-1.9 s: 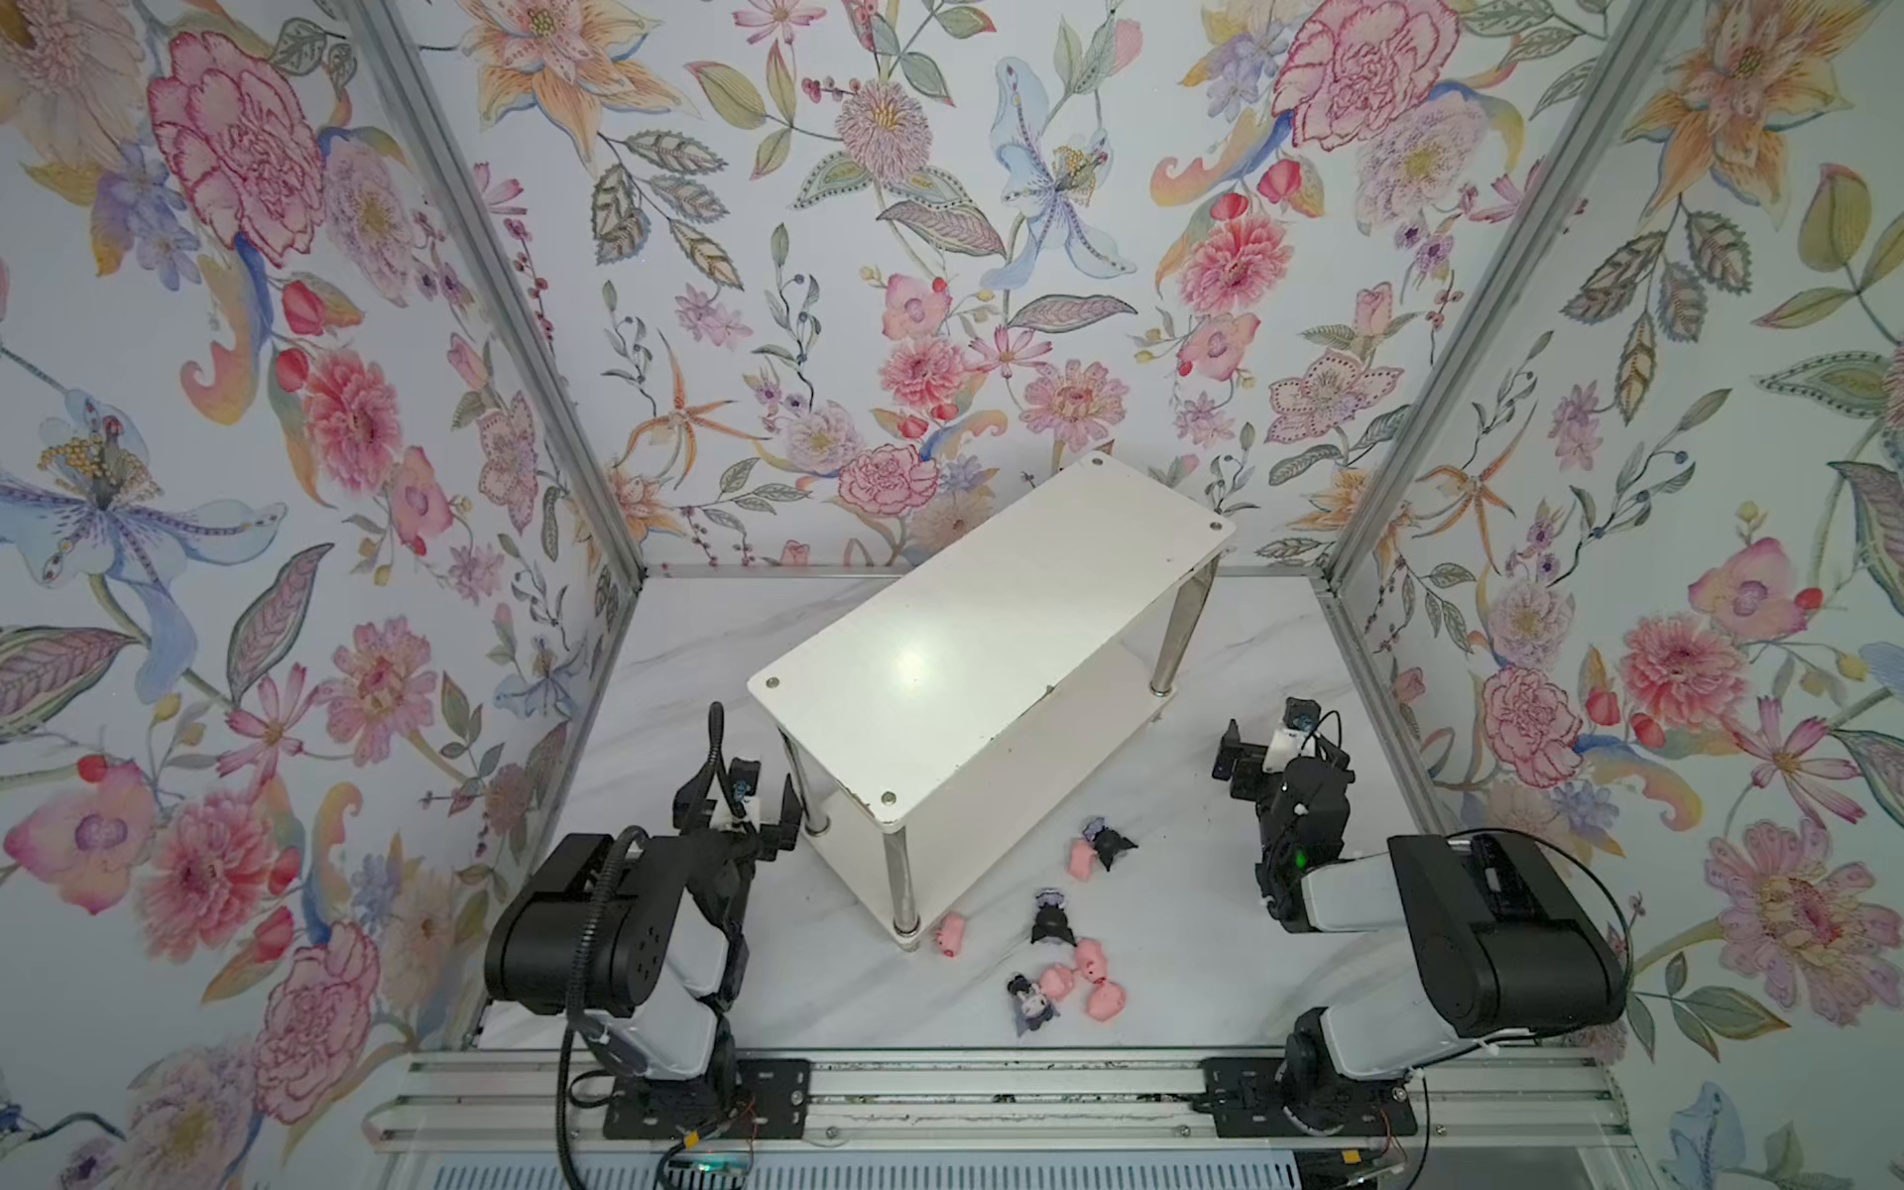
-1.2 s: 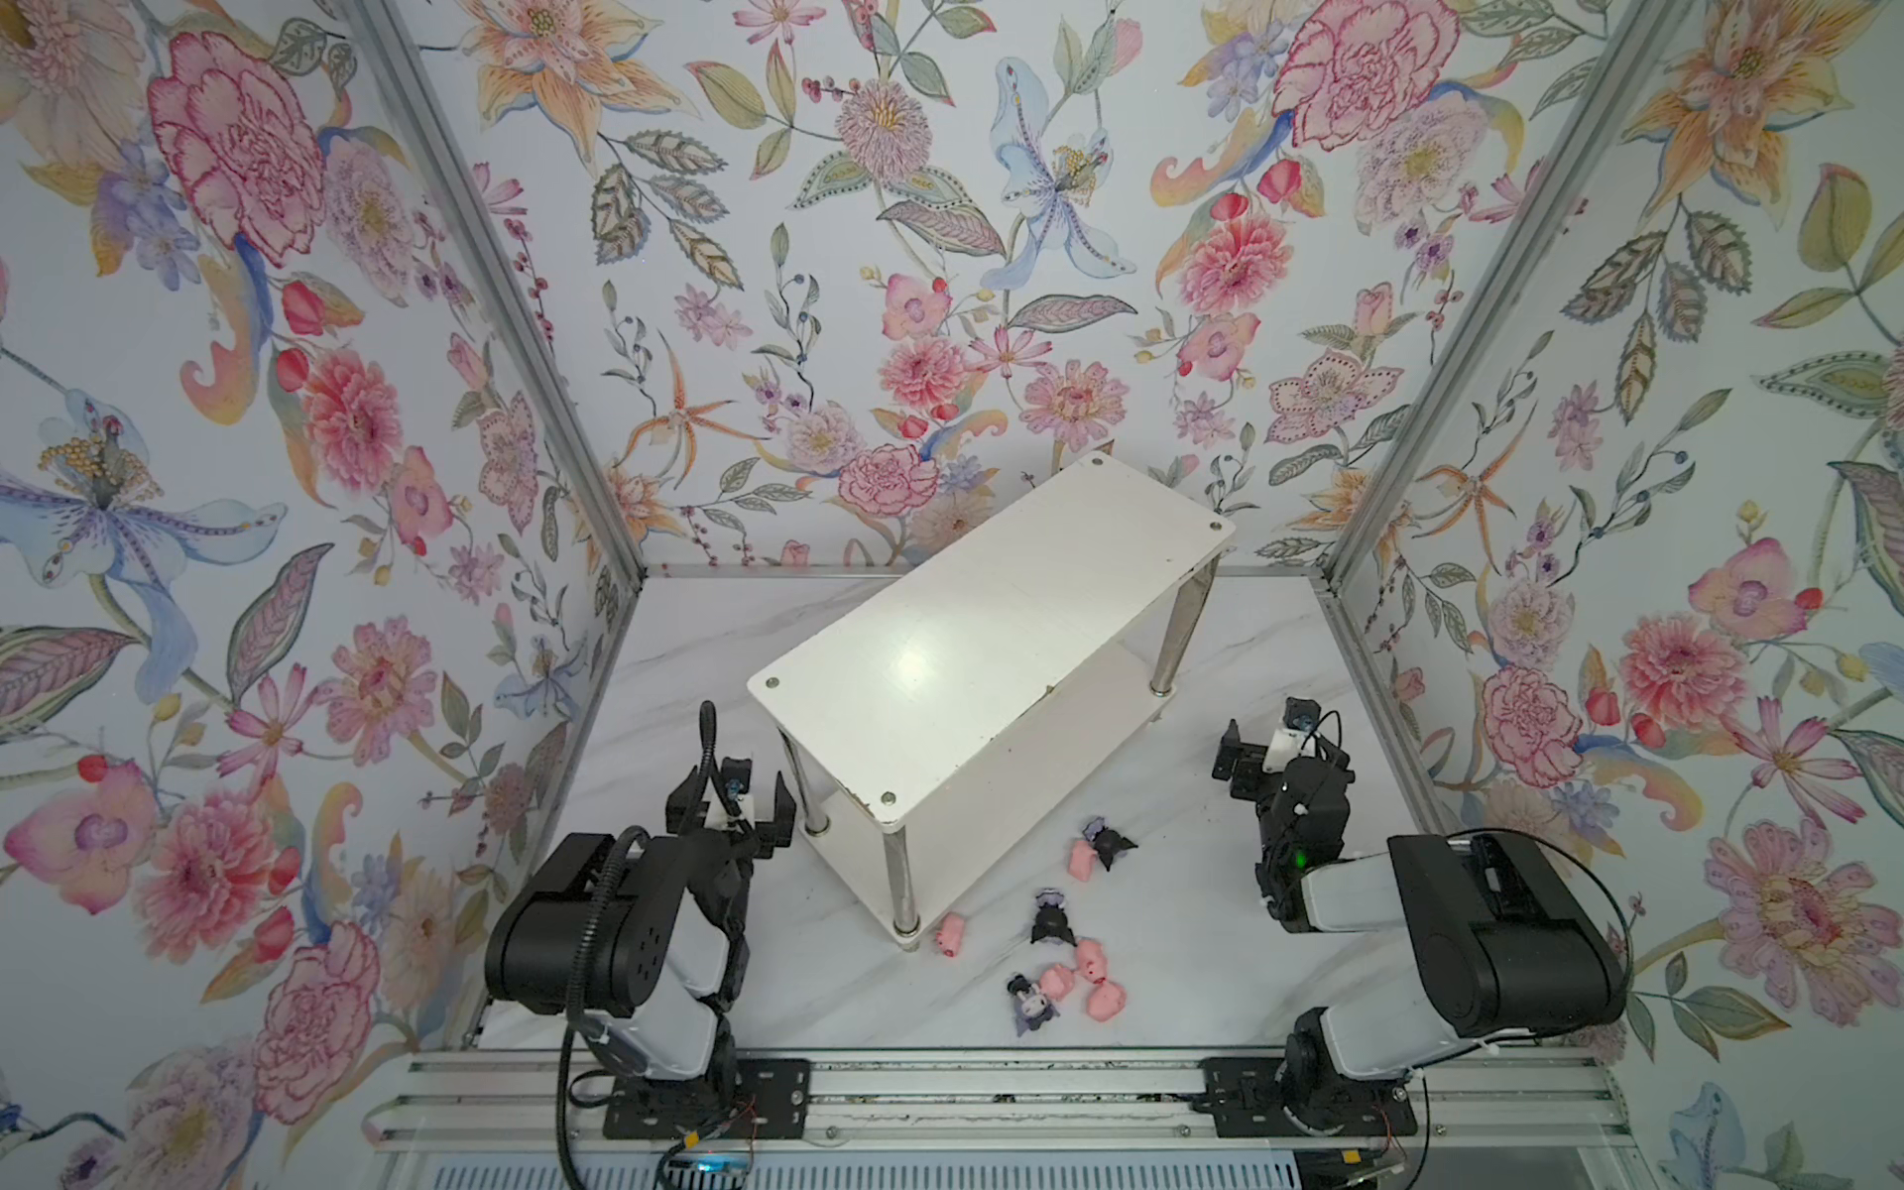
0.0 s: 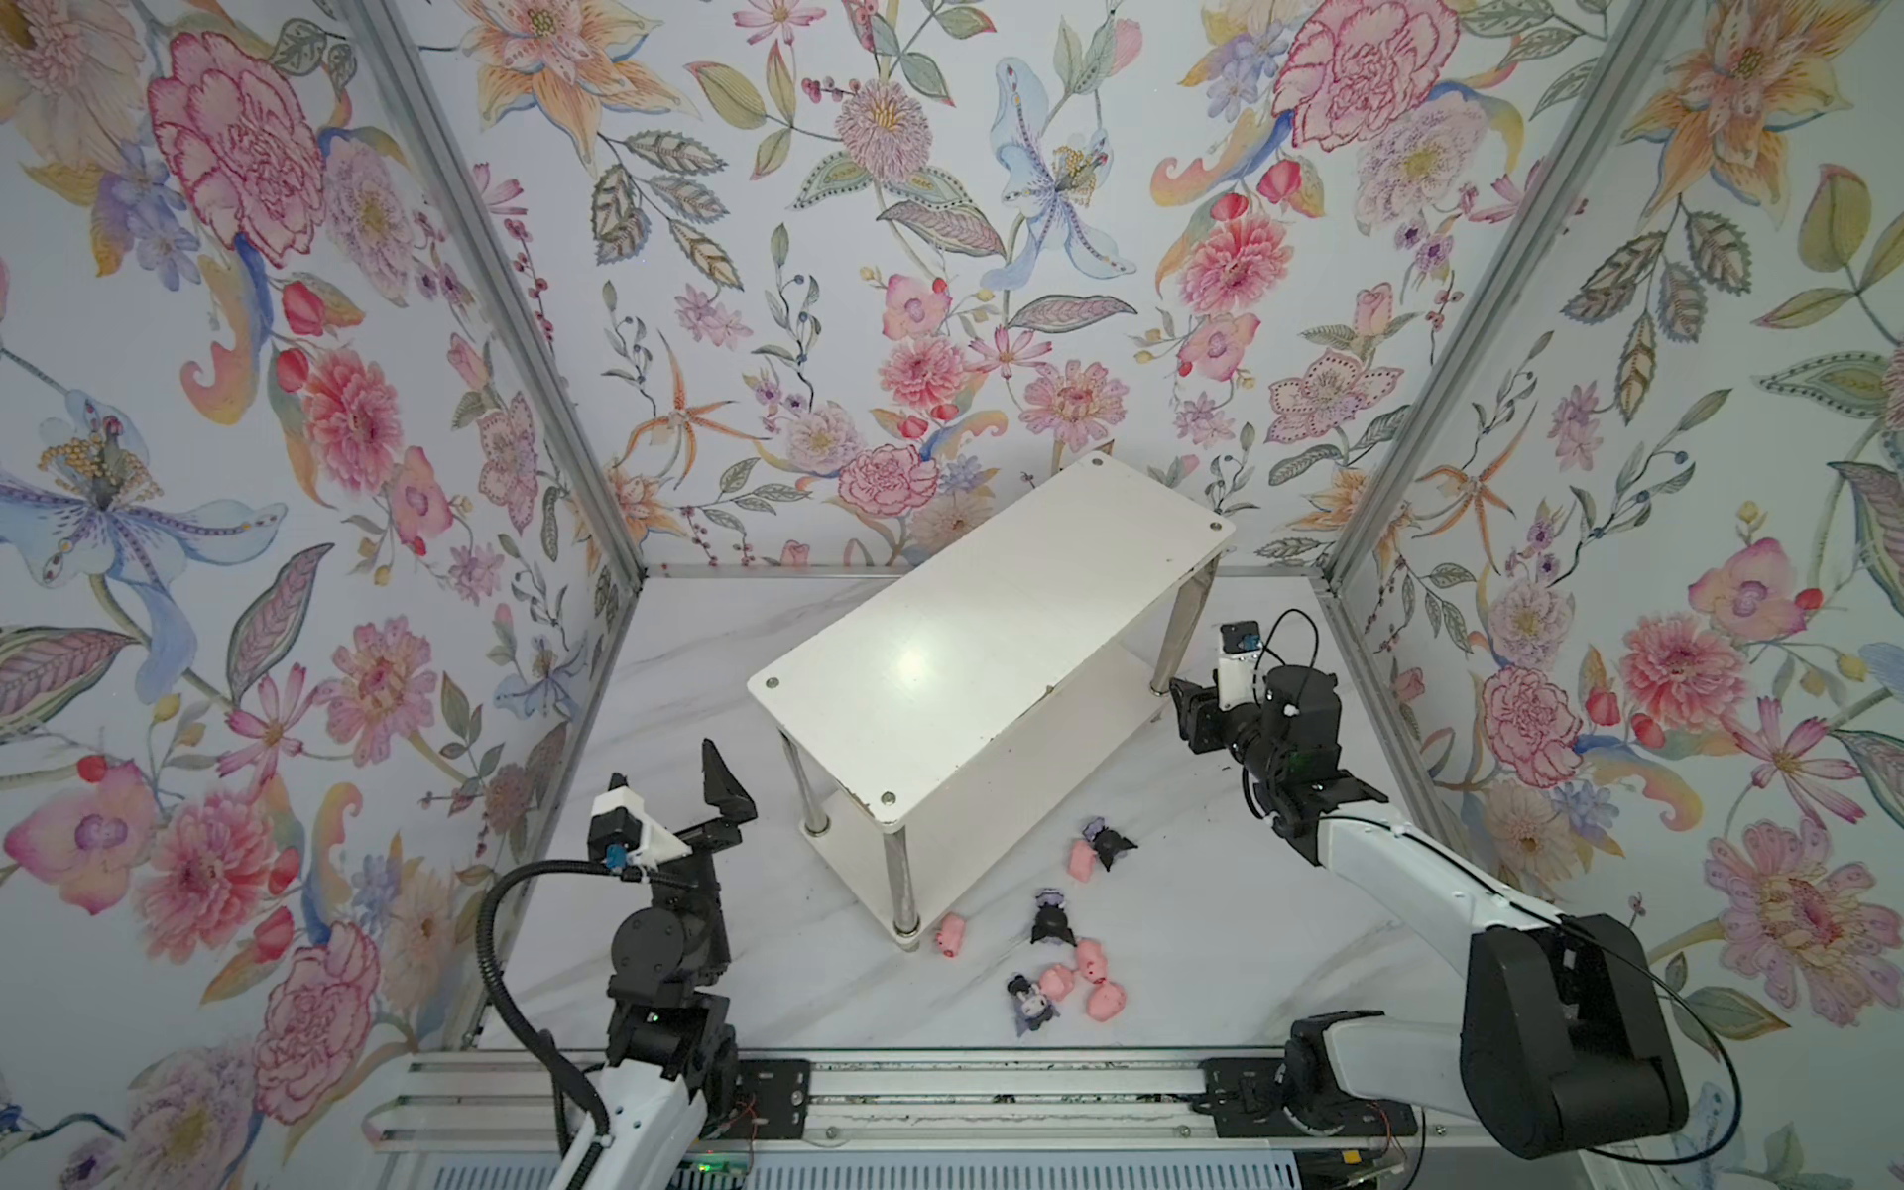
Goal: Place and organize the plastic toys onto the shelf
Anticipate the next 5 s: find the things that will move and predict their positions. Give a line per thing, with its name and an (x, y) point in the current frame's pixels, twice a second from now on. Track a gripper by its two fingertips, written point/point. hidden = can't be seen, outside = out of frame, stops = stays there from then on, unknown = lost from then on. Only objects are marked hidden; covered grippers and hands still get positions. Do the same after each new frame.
white two-tier shelf: (991, 681) (991, 681) (994, 679) (1023, 671) (1089, 649) (1095, 622) (1086, 625) (1082, 625) (1083, 625) (1098, 627) (1107, 628)
left gripper: (616, 773)/(708, 738) (666, 762)/(753, 738) (702, 758)/(775, 734) (749, 729)/(805, 708) (821, 646)/(854, 625) (833, 553)/(863, 535) (830, 562)/(857, 559) (793, 621)/(834, 604) (778, 638)/(833, 620) (792, 663)/(857, 650) (813, 711)/(881, 699)
right gripper: (1169, 678)/(1214, 672) (1172, 616)/(1214, 607) (1167, 608)/(1205, 596) (1195, 610)/(1230, 596) (1276, 628)/(1306, 622) (1282, 640)/(1312, 649) (1249, 654)/(1291, 660) (1243, 673)/(1291, 681) (1229, 690)/(1279, 700) (1179, 721)/(1231, 722) (1089, 766)/(1141, 757)

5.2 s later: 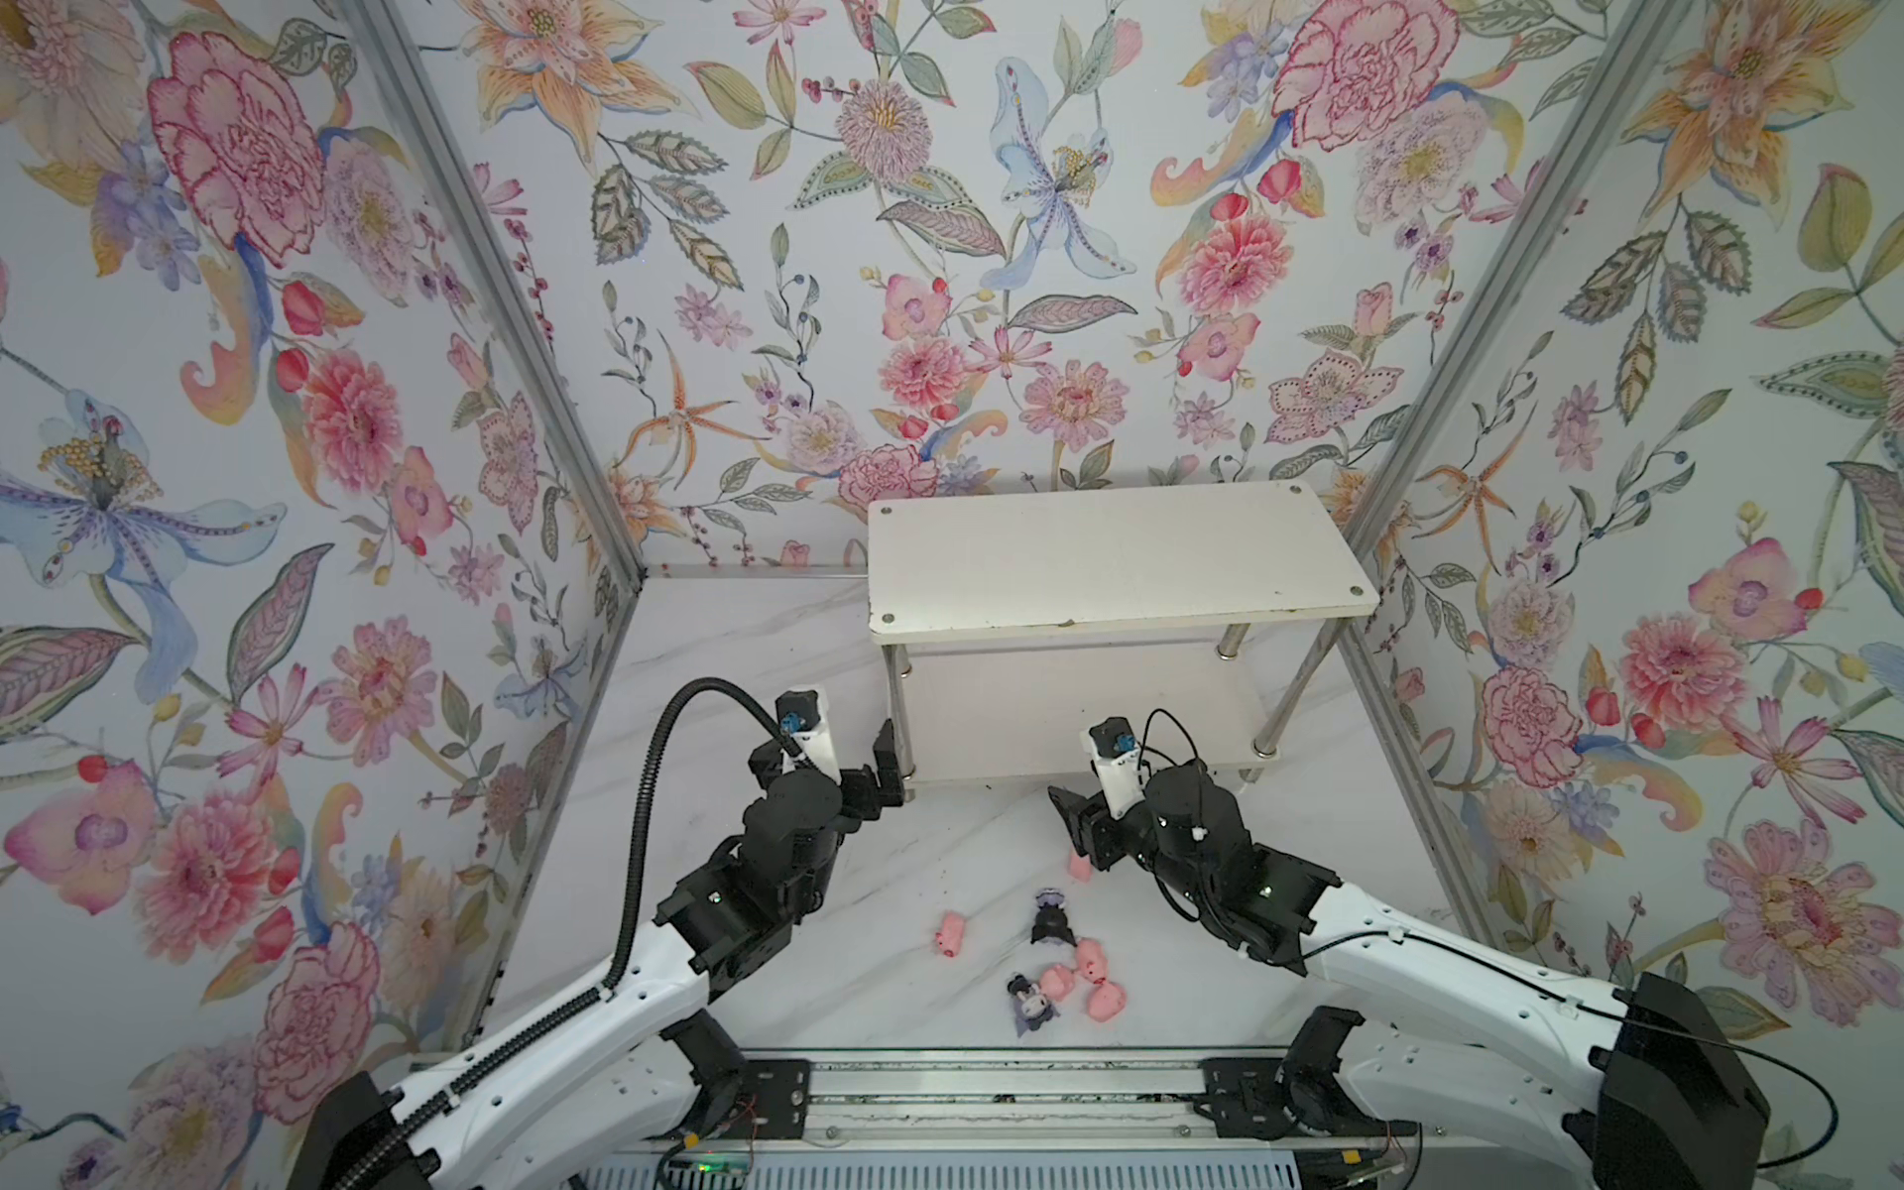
left gripper: (821, 729)/(890, 717) (843, 721)/(901, 714) (862, 685)/(899, 677) (847, 676)/(898, 665) (802, 674)/(870, 674) (835, 733)/(901, 734) (882, 813)/(946, 815) (940, 837)/(1009, 841) (954, 856)/(1025, 863) (907, 867)/(977, 866) (875, 873)/(939, 868)
right gripper: (1047, 785)/(1098, 773) (1058, 780)/(1108, 771) (1170, 740)/(1219, 738) (1169, 741)/(1214, 739) (1134, 753)/(1182, 750) (1116, 812)/(1155, 798) (1101, 872)/(1129, 846) (1118, 872)/(1144, 851) (1080, 885)/(1092, 852) (1030, 985)/(1044, 949) (1017, 1029)/(1027, 994)

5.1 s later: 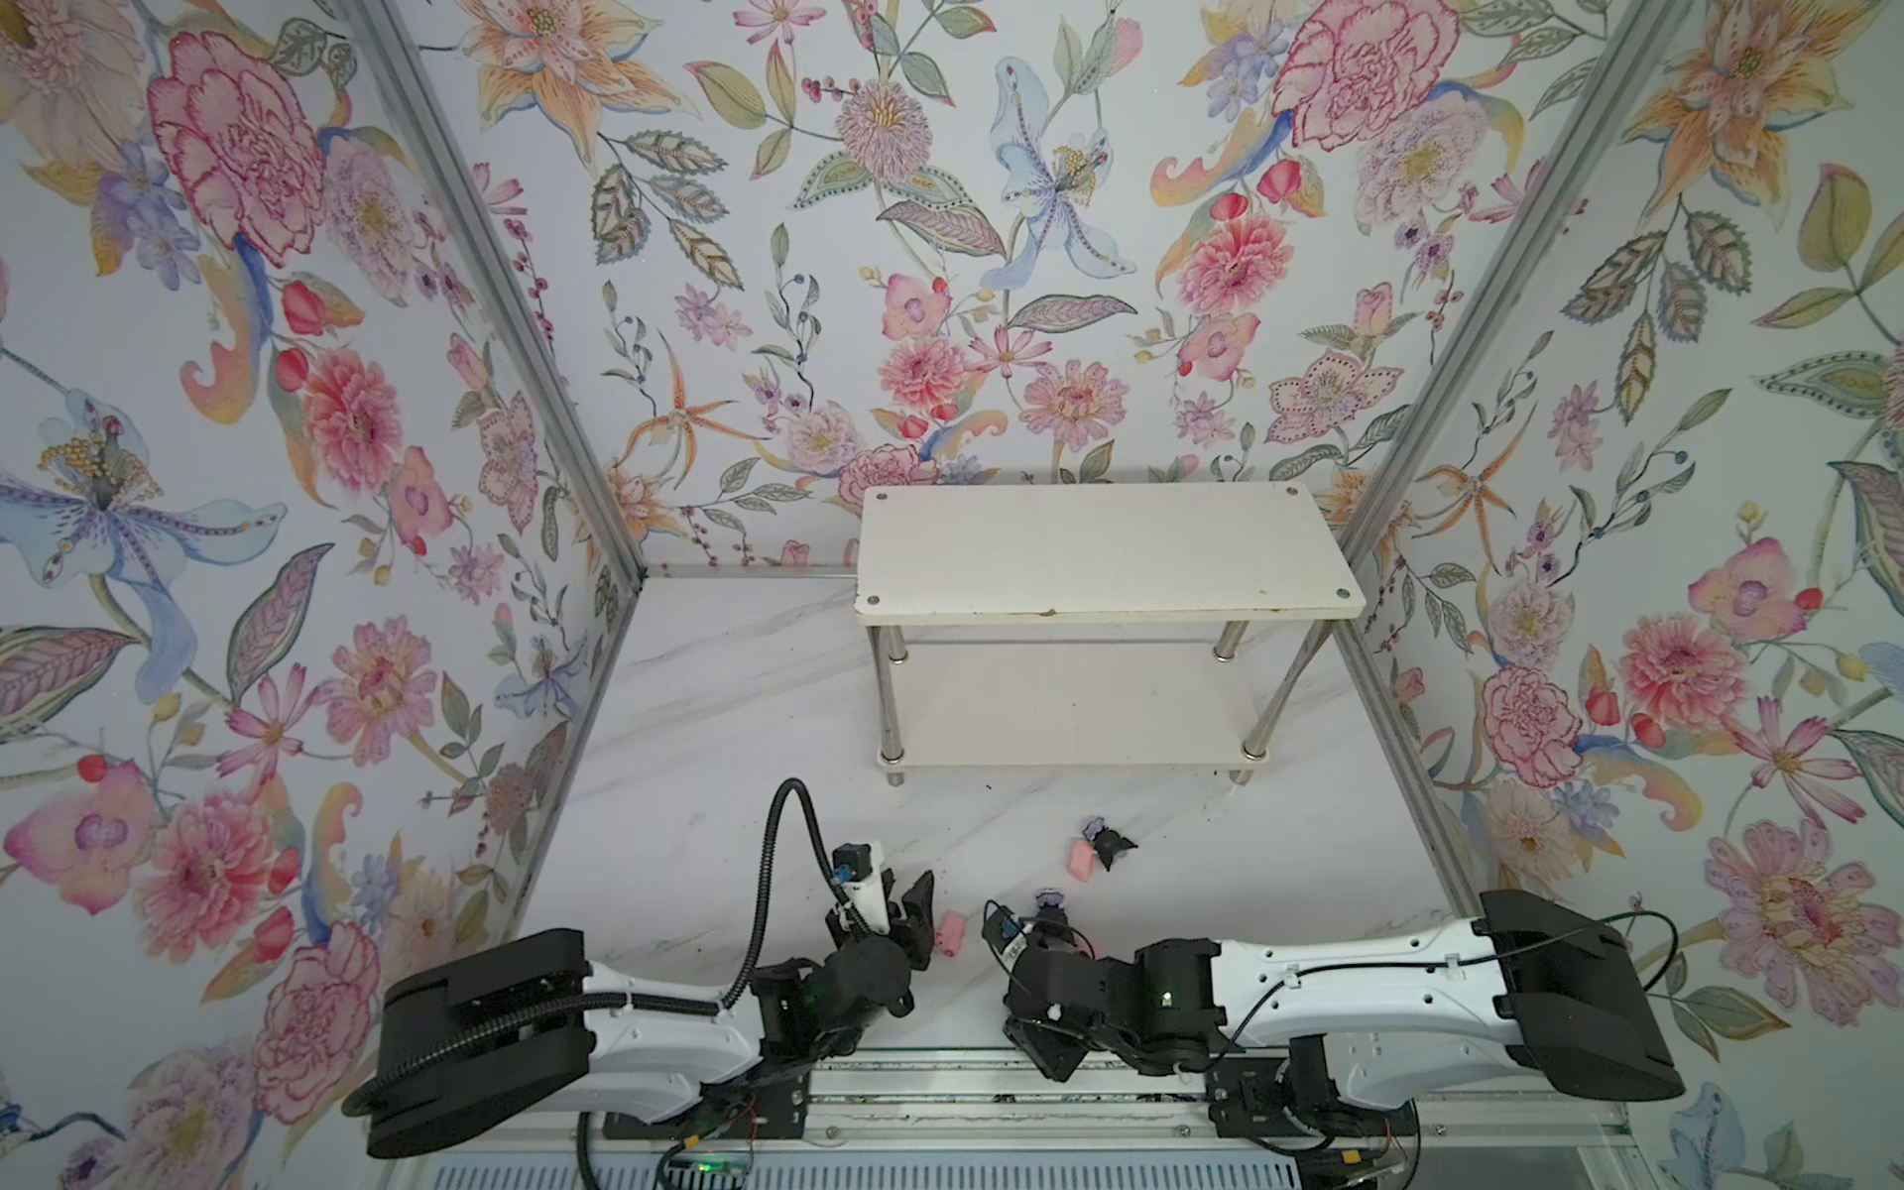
left gripper: (869, 875)/(931, 869) (869, 881)/(919, 875) (870, 873)/(916, 870) (870, 863)/(917, 860) (888, 851)/(935, 848) (916, 842)/(961, 839) (922, 843)/(965, 843) (931, 844)/(972, 844) (935, 848)/(975, 848) (924, 849)/(965, 849) (907, 854)/(947, 853)
right gripper: (1014, 1038)/(1023, 1003) (1006, 1014)/(1011, 979) (982, 950)/(994, 919) (970, 925)/(990, 897) (980, 929)/(1004, 899) (997, 946)/(1020, 910) (991, 945)/(1014, 909) (982, 953)/(1005, 914) (970, 925)/(991, 888) (964, 910)/(985, 878) (947, 919)/(970, 888)

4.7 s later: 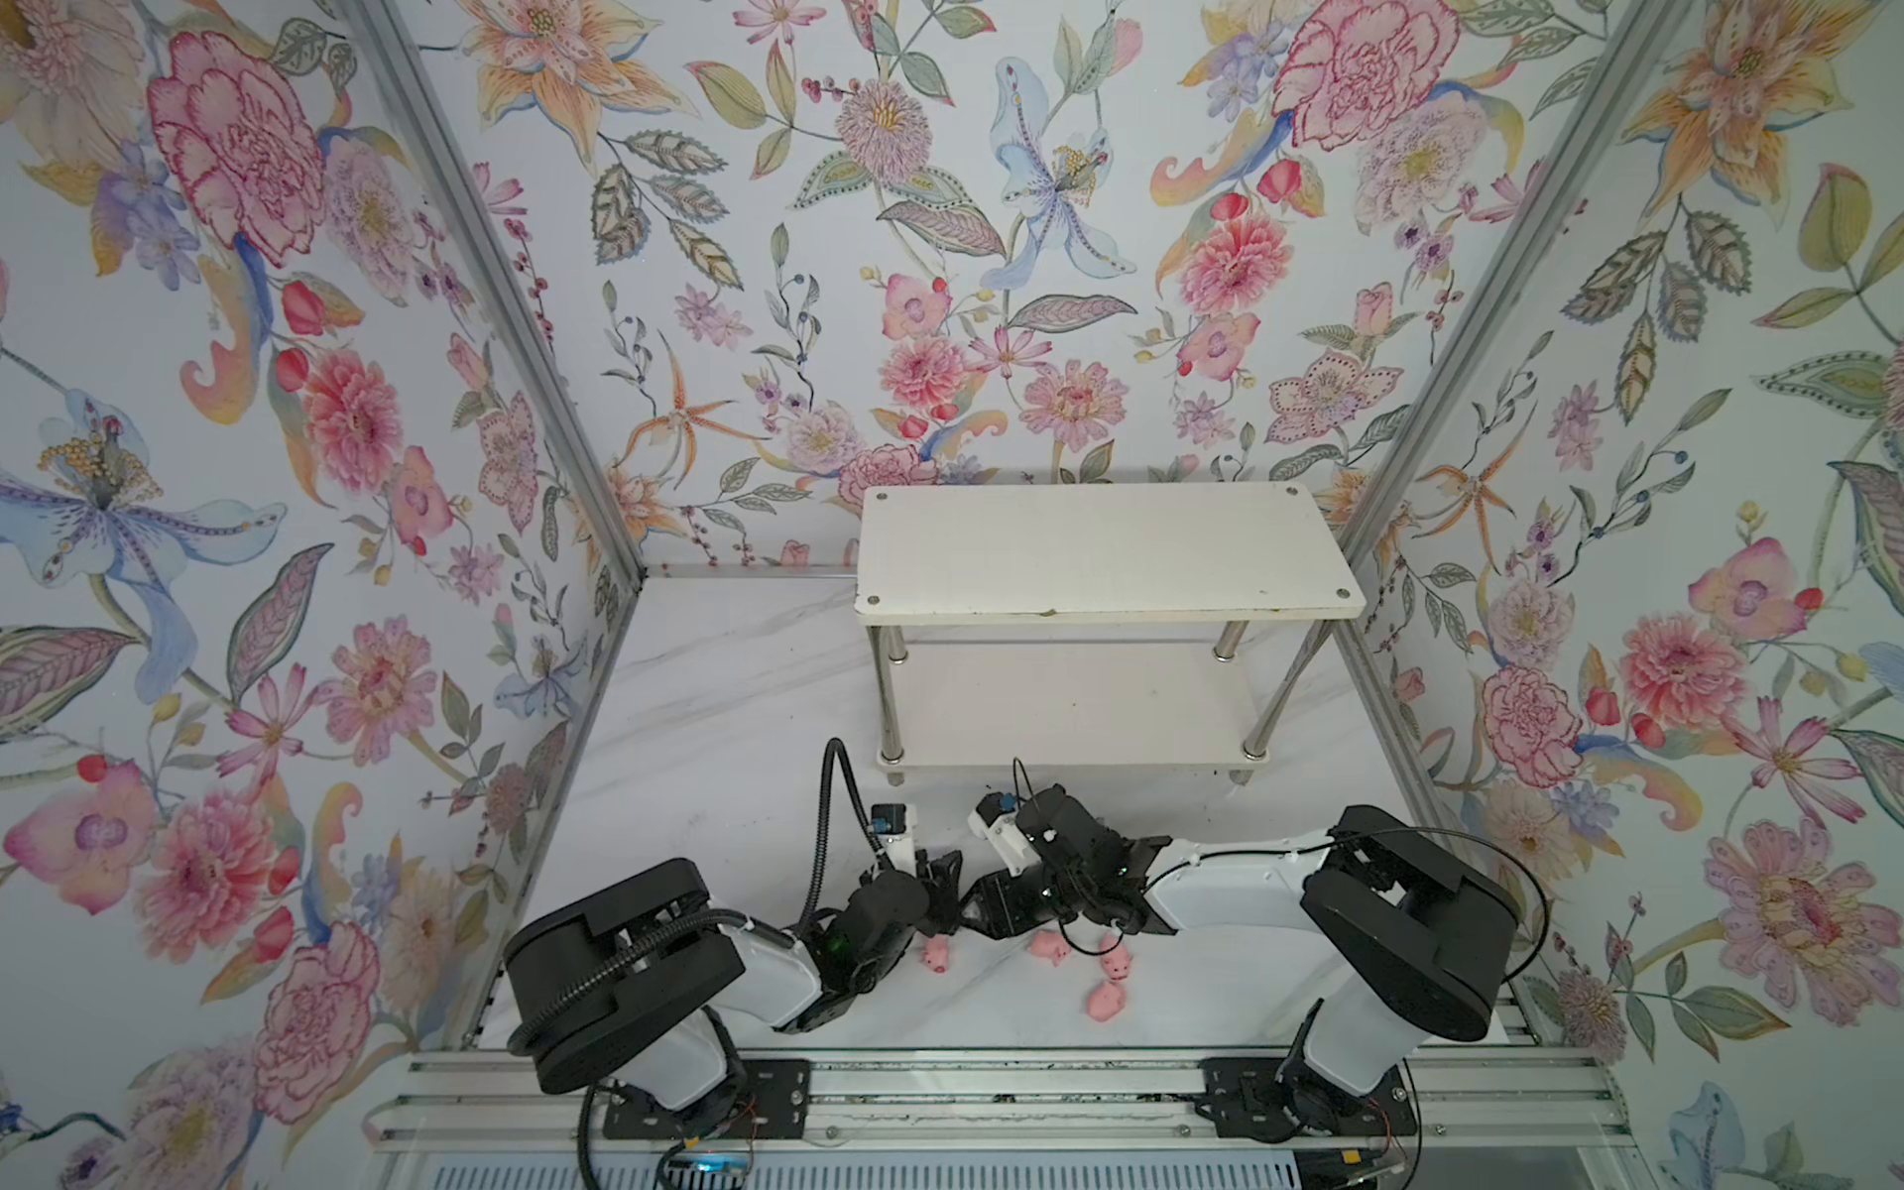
left gripper: (919, 851)/(961, 851) (898, 857)/(937, 854) (857, 842)/(893, 839) (857, 854)/(894, 851) (857, 866)/(895, 863) (901, 853)/(939, 850) (910, 848)/(951, 848) (913, 848)/(952, 845) (910, 861)/(957, 861) (941, 891)/(1013, 904) (925, 889)/(1000, 907)
right gripper: (958, 919)/(979, 887) (940, 919)/(964, 890) (967, 913)/(979, 884) (985, 936)/(1000, 903) (1003, 958)/(1020, 922) (1014, 939)/(1045, 906) (1007, 941)/(1033, 908) (965, 904)/(991, 874) (964, 890)/(991, 863) (1017, 890)/(1044, 865) (1019, 896)/(1046, 864)

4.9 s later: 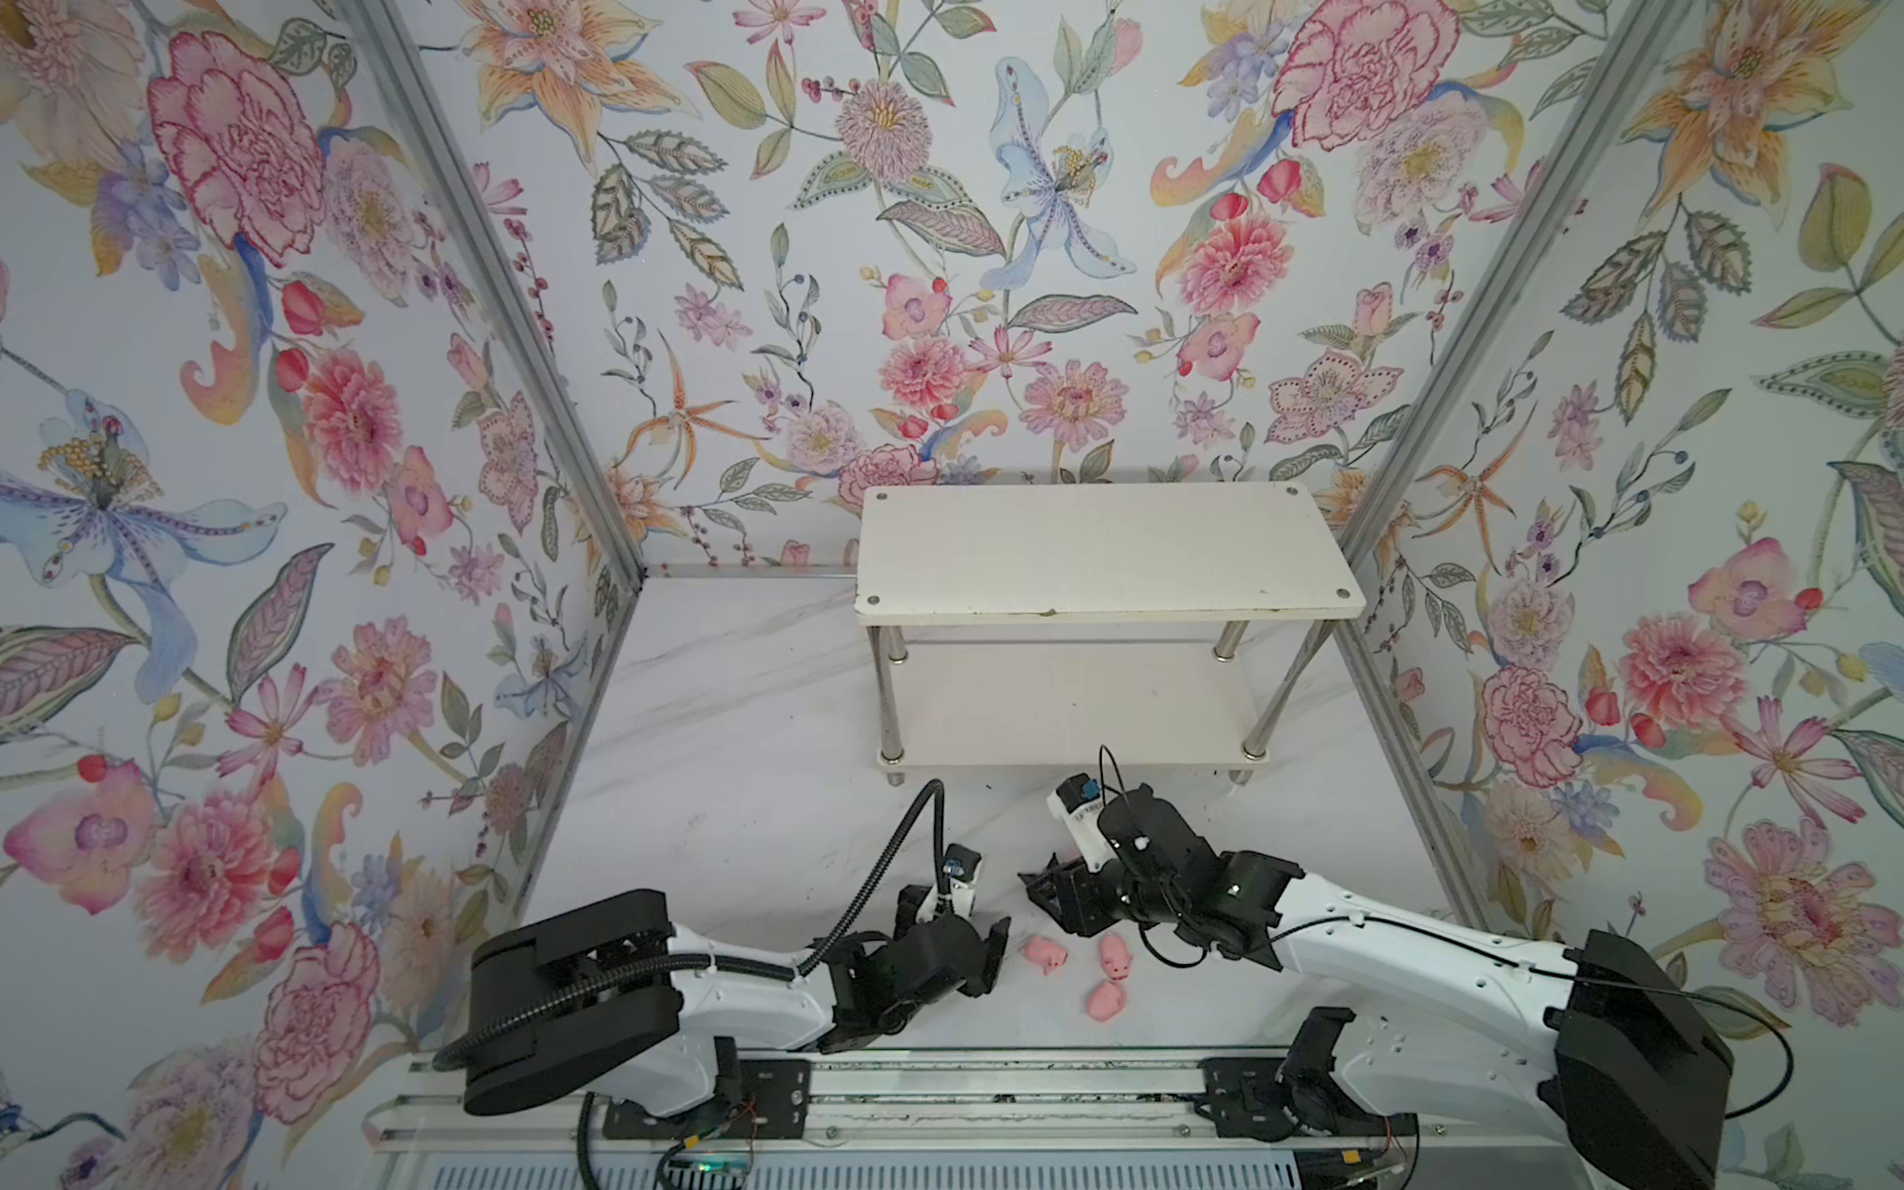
left gripper: (931, 895)/(1009, 916) (899, 864)/(966, 872) (871, 865)/(929, 866) (858, 878)/(915, 878) (861, 881)/(919, 881) (866, 878)/(924, 877) (864, 876)/(922, 874) (875, 876)/(937, 881) (904, 879)/(971, 893) (922, 886)/(989, 904) (929, 890)/(983, 905)
right gripper: (1026, 892)/(1053, 860) (990, 910)/(1017, 879) (962, 911)/(987, 881) (973, 923)/(995, 894) (982, 918)/(1004, 890) (969, 899)/(992, 872) (968, 905)/(990, 877) (993, 912)/(1014, 882) (1018, 898)/(1042, 868) (1032, 890)/(1058, 860) (1036, 890)/(1060, 860)

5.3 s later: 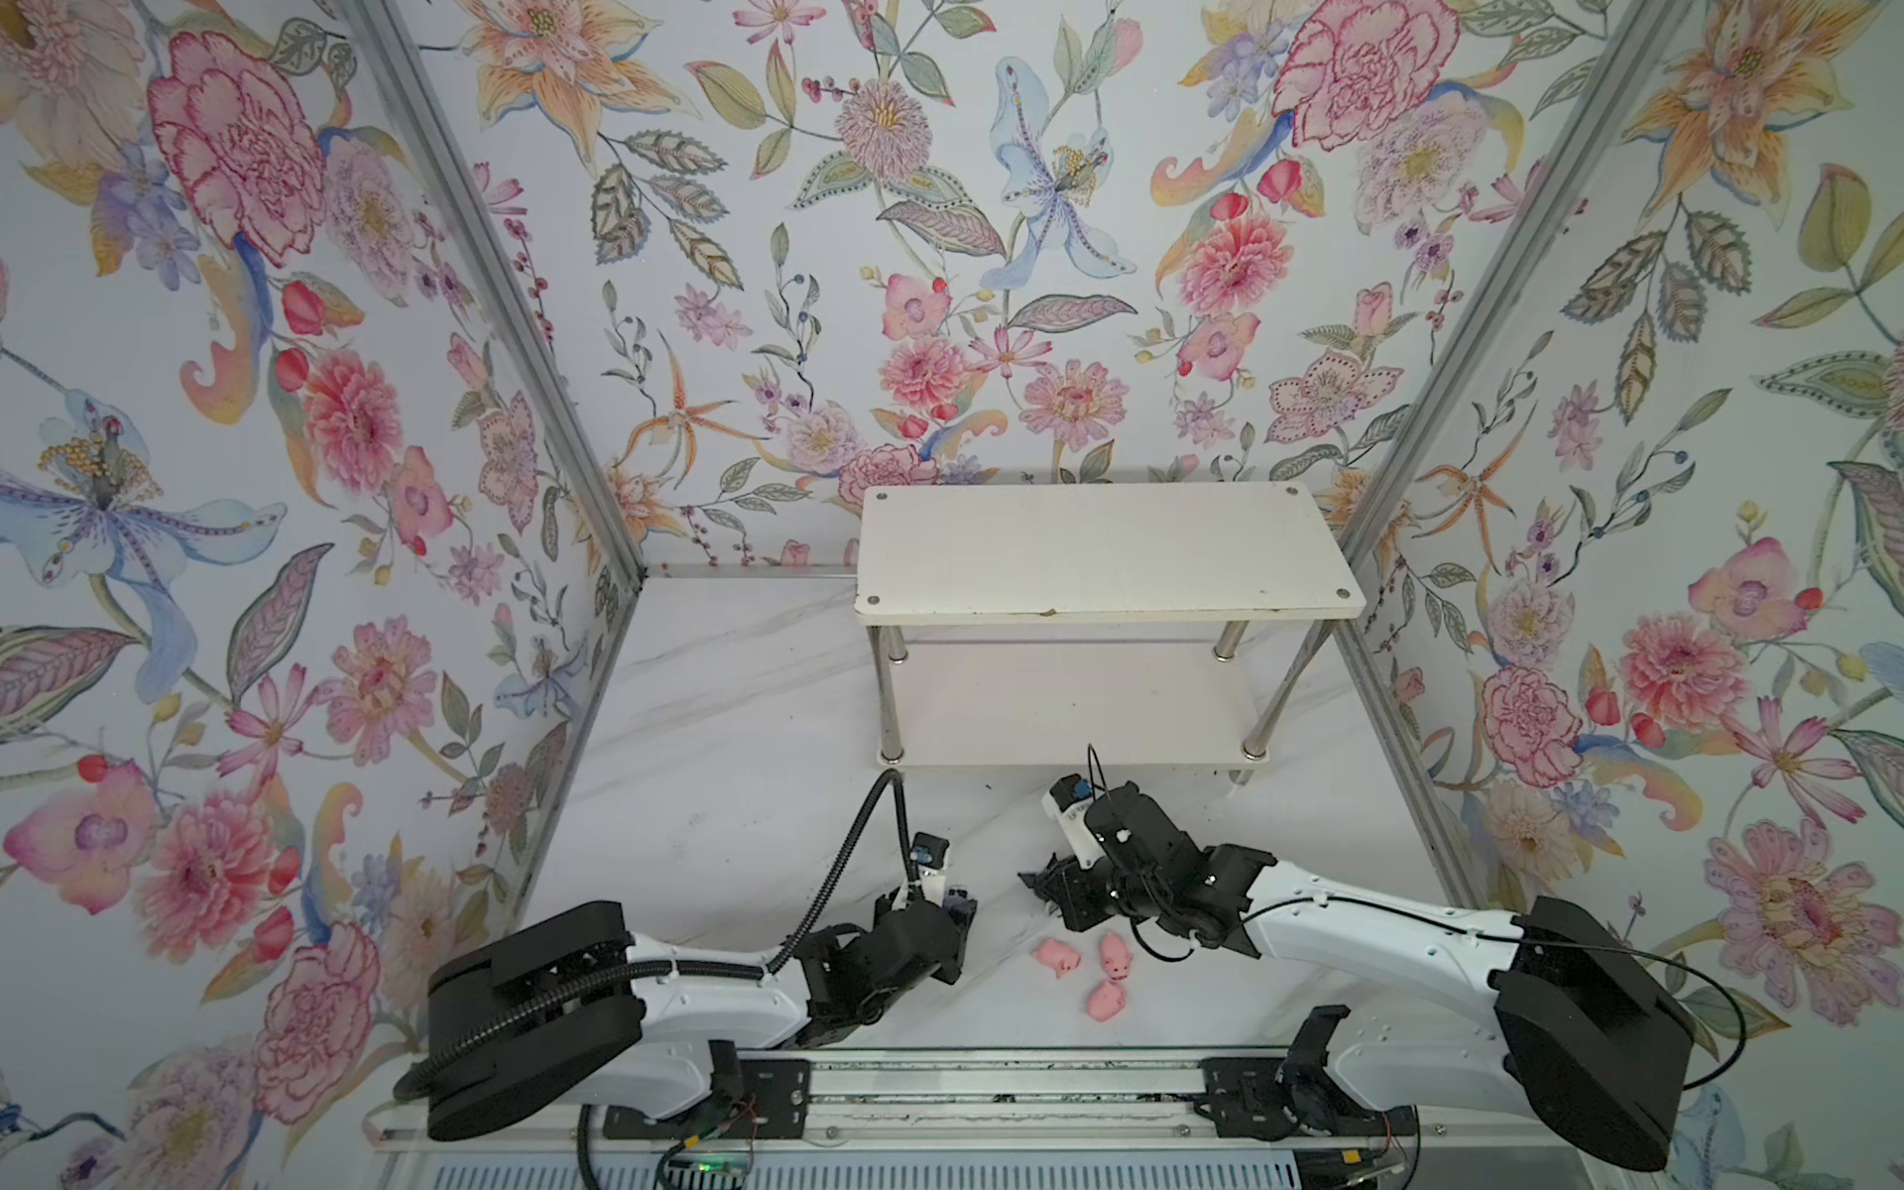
left gripper: (934, 890)/(976, 901) (946, 843)/(986, 852) (956, 856)/(997, 866) (964, 901)/(1003, 913) (961, 895)/(1000, 907) (955, 884)/(997, 895) (973, 866)/(1014, 878) (952, 866)/(991, 875) stops

